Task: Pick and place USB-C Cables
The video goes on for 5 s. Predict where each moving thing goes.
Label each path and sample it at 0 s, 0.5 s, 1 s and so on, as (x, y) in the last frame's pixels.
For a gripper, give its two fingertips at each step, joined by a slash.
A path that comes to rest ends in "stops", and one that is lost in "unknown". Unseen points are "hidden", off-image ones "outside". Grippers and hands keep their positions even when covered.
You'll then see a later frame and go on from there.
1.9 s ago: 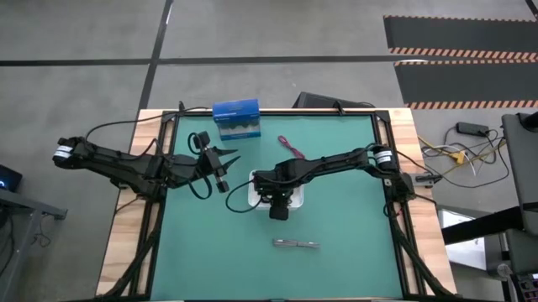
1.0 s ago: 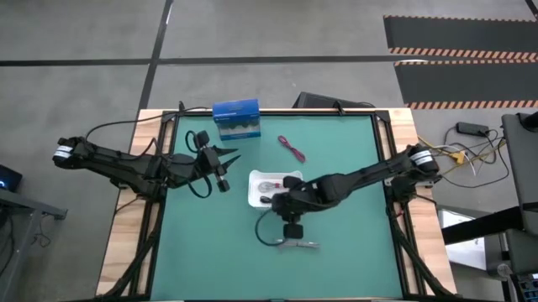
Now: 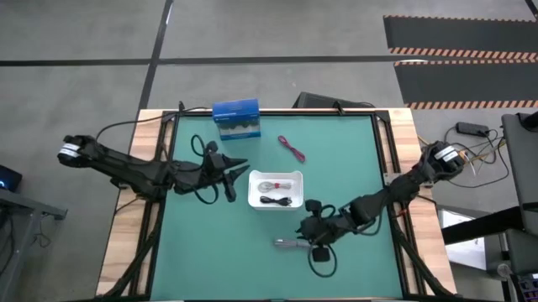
grey bundled cable: (296, 243) (296, 243) (296, 243) (296, 243) (296, 243) (296, 243) (296, 243) (295, 242) (296, 234) (303, 209) (301, 203)
robot's left gripper: (247, 160)/(249, 164) (258, 175)/(260, 179) (259, 176)/(261, 181) (259, 176)/(261, 181) (259, 176)/(261, 181) (259, 176)/(261, 181) (259, 176)/(261, 181) (259, 176)/(261, 181) (259, 176)/(261, 181) (262, 174)/(264, 179) (276, 183)/(278, 187)
robot's right gripper: (296, 240)/(296, 236) (305, 247)/(305, 243) (306, 247)/(306, 243) (301, 248)/(301, 238) (299, 253)/(298, 242) (298, 251)/(298, 243) (298, 247)/(298, 247) (298, 245)/(298, 245) (299, 234)/(299, 234) (306, 209)/(306, 209) (306, 197)/(306, 197)

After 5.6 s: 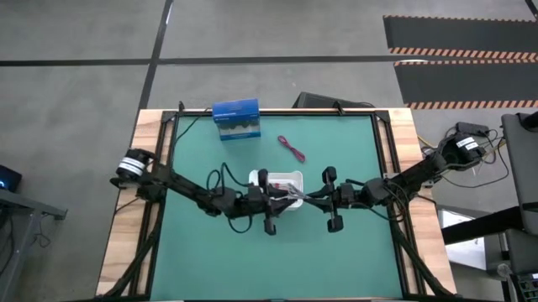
grey bundled cable: (300, 195) (300, 195) (299, 195) (299, 194) (297, 193) (290, 190) (277, 188) stops
robot's left gripper: (295, 193)/(296, 198) (302, 192)/(303, 198) (305, 189)/(307, 198) (305, 190)/(306, 197) (305, 193)/(306, 194) (295, 187)/(295, 188) (284, 181)/(284, 182) (273, 182)/(273, 182) (277, 188)/(277, 188) (275, 182)/(275, 183) (275, 177)/(275, 178)
robot's right gripper: (306, 196)/(306, 196) (306, 196)/(306, 196) (305, 197)/(305, 197) (305, 197)/(305, 197) (306, 199)/(306, 190) (313, 196)/(312, 186) (323, 188)/(323, 179) (333, 184)/(333, 175) (335, 181)/(335, 172) (339, 180)/(339, 171) (341, 180)/(340, 171)

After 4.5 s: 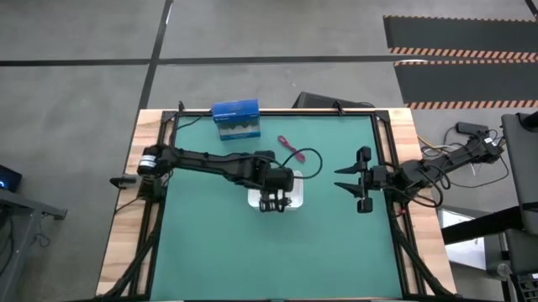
robot's left gripper: (275, 182)/(275, 183) (275, 177)/(275, 178) (276, 178)/(276, 179) (278, 178)/(278, 179) (278, 179)/(278, 180) (274, 182)/(274, 183) (273, 186)/(273, 187) (273, 186)/(273, 189) (275, 185)/(275, 188) (277, 185)/(278, 187) (286, 194)/(286, 197)

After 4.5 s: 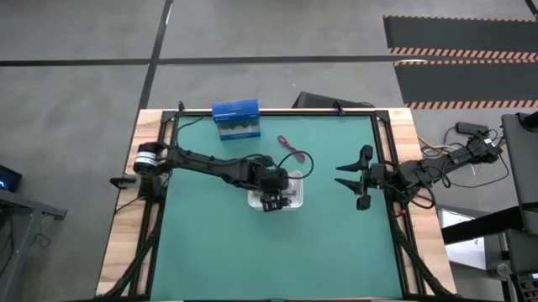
robot's left gripper: (277, 185)/(278, 187) (286, 194)/(286, 197) (282, 196)/(281, 199) (265, 174)/(266, 177) (252, 160)/(253, 163) (250, 159)/(251, 162) (248, 160)/(249, 163) (248, 159)/(249, 163) (242, 151)/(244, 154) (236, 144)/(238, 147) (236, 144)/(238, 147)
robot's right gripper: (338, 177)/(339, 169) (334, 177)/(335, 169) (325, 180)/(327, 173) (318, 172)/(320, 165) (306, 154)/(309, 148) (292, 144)/(295, 140) (289, 143)/(293, 138) (290, 146)/(295, 140) (287, 144)/(292, 139) (284, 146)/(289, 141) (283, 146)/(288, 141)

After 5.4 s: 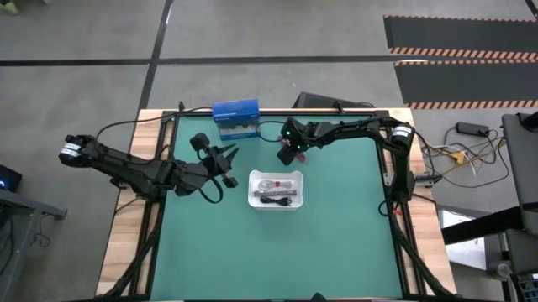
red bundled cable: (292, 148) (292, 148) (292, 148) (292, 148) (292, 143) (289, 151) (283, 167) (278, 175) (276, 178) stops
robot's right gripper: (284, 148)/(289, 143) (286, 148)/(290, 144) (288, 147)/(289, 147) (287, 145)/(287, 145) (288, 141)/(289, 141) (286, 149)/(286, 149) (280, 167)/(280, 167) (277, 176)/(277, 175) (273, 178)/(273, 178) stops

